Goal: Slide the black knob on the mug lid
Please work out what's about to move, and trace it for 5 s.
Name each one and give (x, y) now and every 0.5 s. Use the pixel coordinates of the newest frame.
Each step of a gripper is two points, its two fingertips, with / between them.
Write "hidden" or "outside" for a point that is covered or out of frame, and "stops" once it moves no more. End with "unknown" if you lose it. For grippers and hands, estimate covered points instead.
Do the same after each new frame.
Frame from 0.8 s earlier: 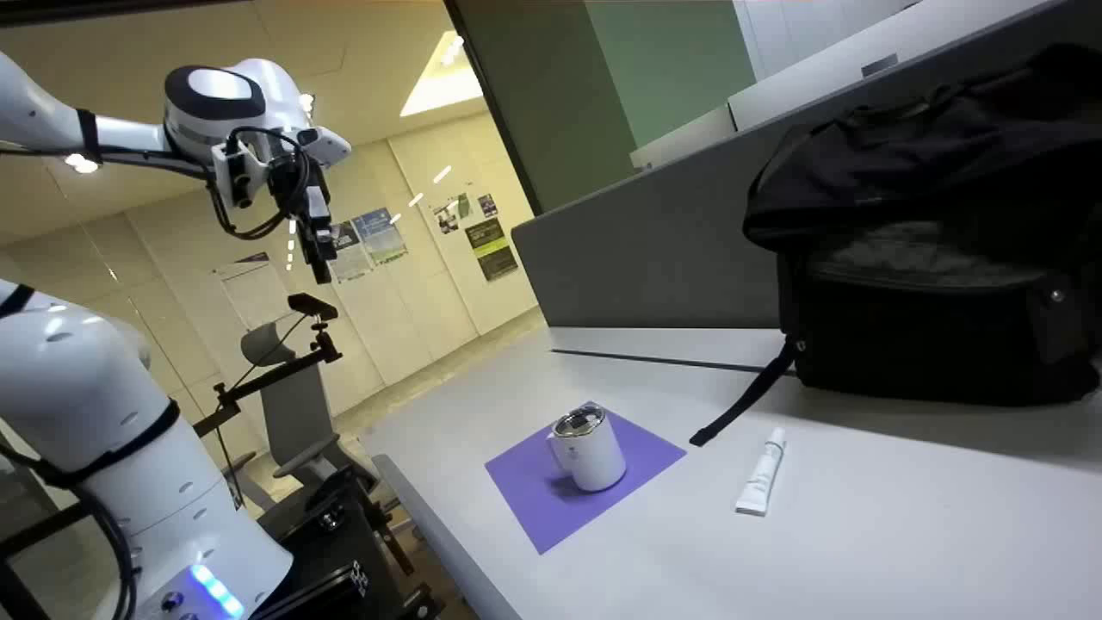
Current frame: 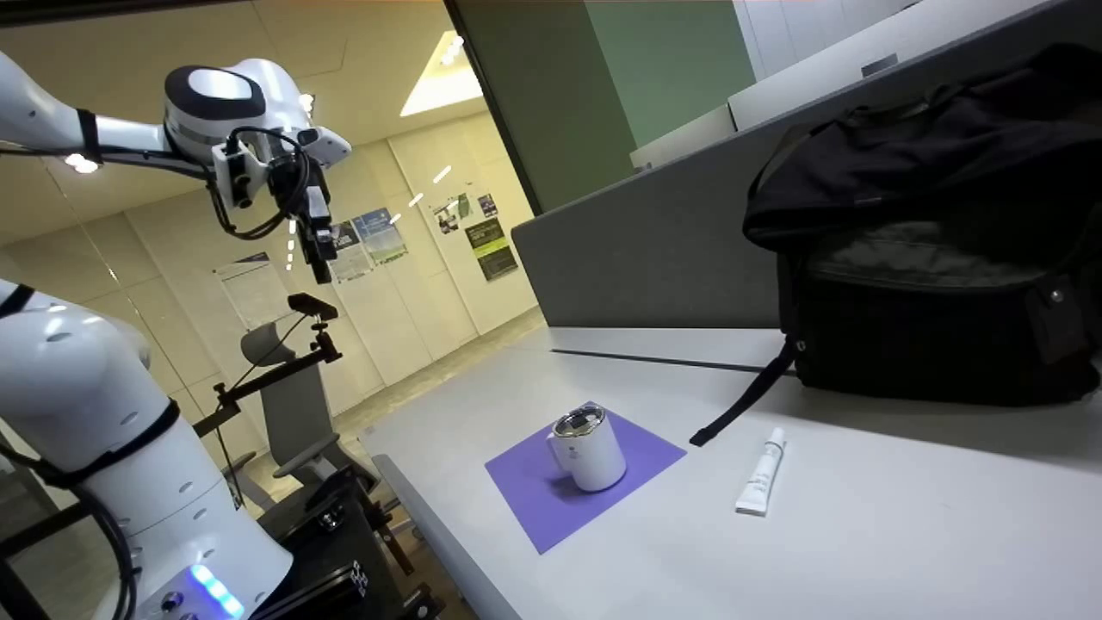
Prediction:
gripper: (333, 259)/(327, 281) (426, 244)/(419, 260) (524, 278)/(512, 281) (547, 296)/(533, 296) (549, 301)/(535, 302) (547, 315)/(541, 314) (579, 351)/(579, 351) (590, 354)/(590, 354) (590, 355)/(590, 355) (584, 372)/(584, 371) (588, 393)/(588, 393)

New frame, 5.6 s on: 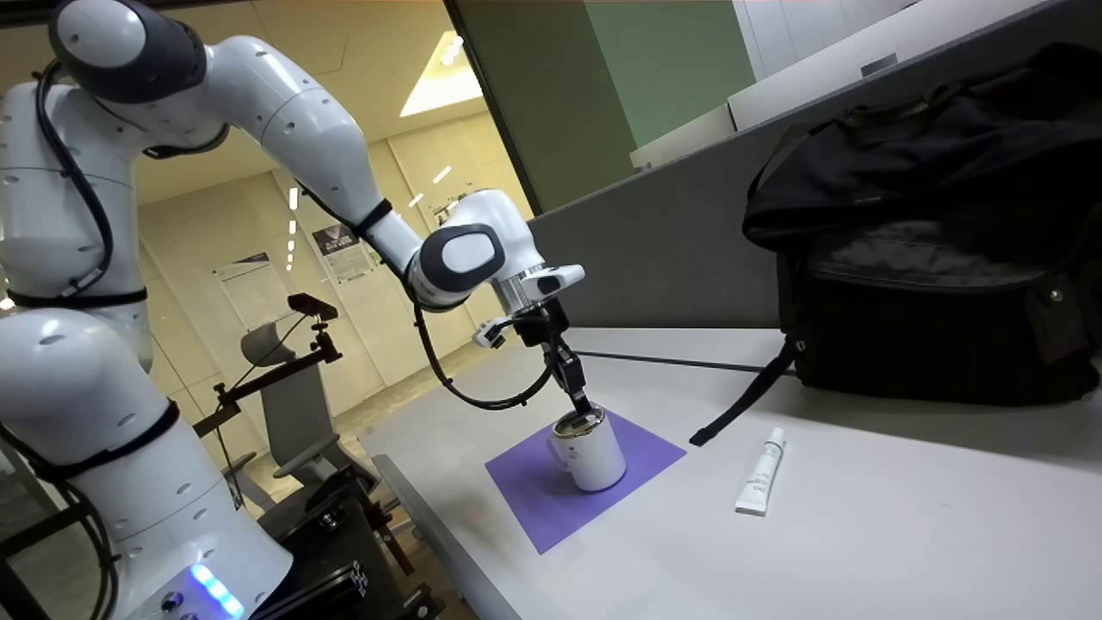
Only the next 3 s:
gripper: (587, 411)/(586, 411) (585, 420)/(585, 420) (579, 416)/(579, 416) (594, 393)/(594, 393) (589, 319)/(585, 318) (559, 300)/(544, 295) (553, 304)/(533, 297)

